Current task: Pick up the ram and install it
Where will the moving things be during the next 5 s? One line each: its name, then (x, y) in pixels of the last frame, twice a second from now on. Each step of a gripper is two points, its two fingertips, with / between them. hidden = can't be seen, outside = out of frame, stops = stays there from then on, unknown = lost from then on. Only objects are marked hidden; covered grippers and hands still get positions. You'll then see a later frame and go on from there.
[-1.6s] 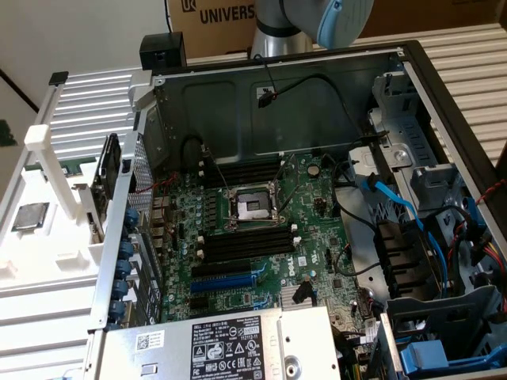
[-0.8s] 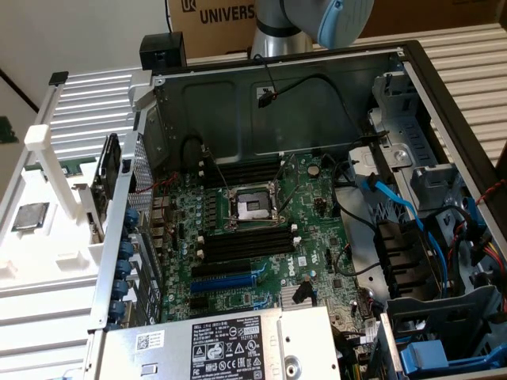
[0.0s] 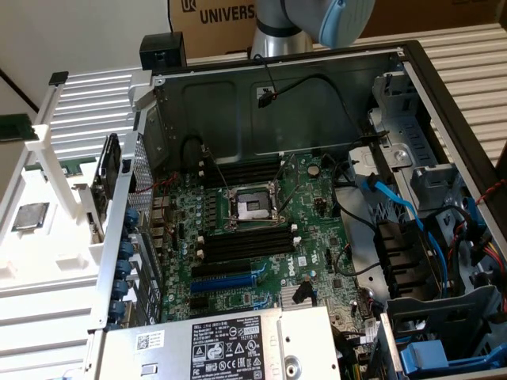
green RAM stick: (4, 128) (9, 127) (26, 125) (58, 121) (90, 116) (114, 114) (138, 111) (160, 108) (181, 106) (203, 104) (225, 103)
black robot gripper: outside outside (32, 122)/(34, 118) (66, 117)/(68, 113) (100, 112)/(101, 108) (124, 110)/(126, 106) (149, 108)/(150, 104) (172, 105)/(173, 101) (193, 103)/(194, 99) (215, 100)/(216, 96) (238, 100)/(238, 96)

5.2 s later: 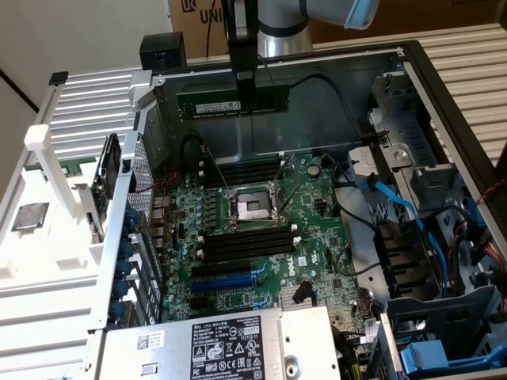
green RAM stick: (234, 103) (246, 108) (252, 112) (250, 114) (249, 116) (247, 117) stops
black robot gripper: (247, 100)/(247, 96) (259, 106)/(259, 102) (265, 110)/(265, 106) (263, 111)/(263, 107) (261, 113)/(261, 109) (259, 114)/(259, 110) (257, 115)/(257, 112) stops

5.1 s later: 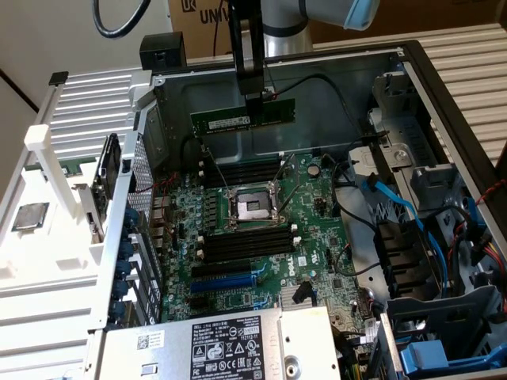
green RAM stick: (243, 118) (238, 119) (238, 120) (239, 122) (240, 124) (240, 125) (240, 131) (241, 139) (242, 146) (245, 158) (247, 168)
black robot gripper: (255, 115)/(255, 111) (250, 116)/(250, 112) (250, 118)/(250, 114) (251, 119)/(251, 115) (252, 122)/(252, 118) (252, 123)/(252, 119) (252, 128)/(252, 124) (253, 137)/(253, 133) (254, 143)/(254, 140) (257, 156)/(257, 152) (258, 166)/(258, 162)

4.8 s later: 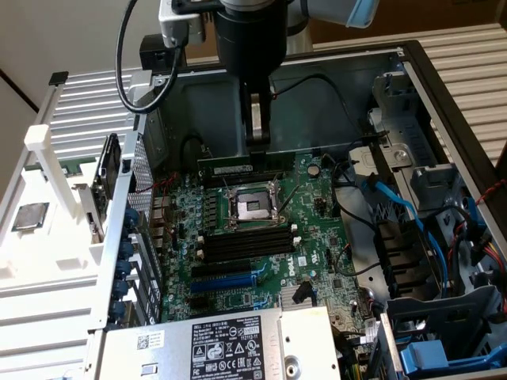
green RAM stick: (246, 166) (247, 171) (248, 176) (248, 180) (248, 182) (247, 185) (247, 189) (247, 194) (247, 199) (247, 203) (248, 207)
black robot gripper: (258, 165)/(258, 161) (259, 169)/(259, 165) (259, 175)/(259, 171) (259, 178)/(259, 174) (259, 180)/(259, 177) (258, 183)/(258, 179) (259, 188)/(259, 184) (259, 193)/(259, 189) (259, 197)/(259, 193) (259, 202)/(259, 198) (259, 205)/(259, 201)

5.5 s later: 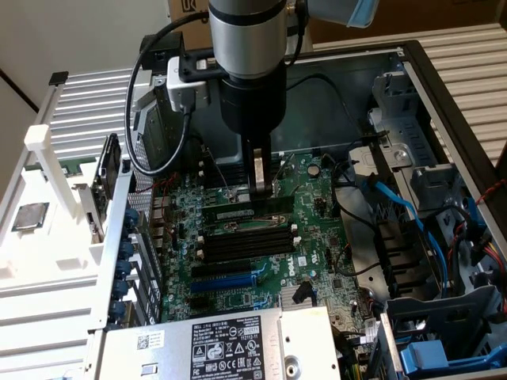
green RAM stick: (248, 211) (247, 211) (247, 211) (247, 213) (247, 214) (247, 215) (248, 217) (248, 218) (248, 220) stops
black robot gripper: (260, 209)/(260, 205) (259, 209)/(259, 206) (259, 210)/(259, 206) (259, 211)/(259, 207) (259, 212)/(259, 208) (259, 214)/(259, 210) (259, 216)/(259, 212) (259, 217)/(259, 213) (260, 218)/(260, 214) (260, 220)/(260, 216) (260, 223)/(260, 219)

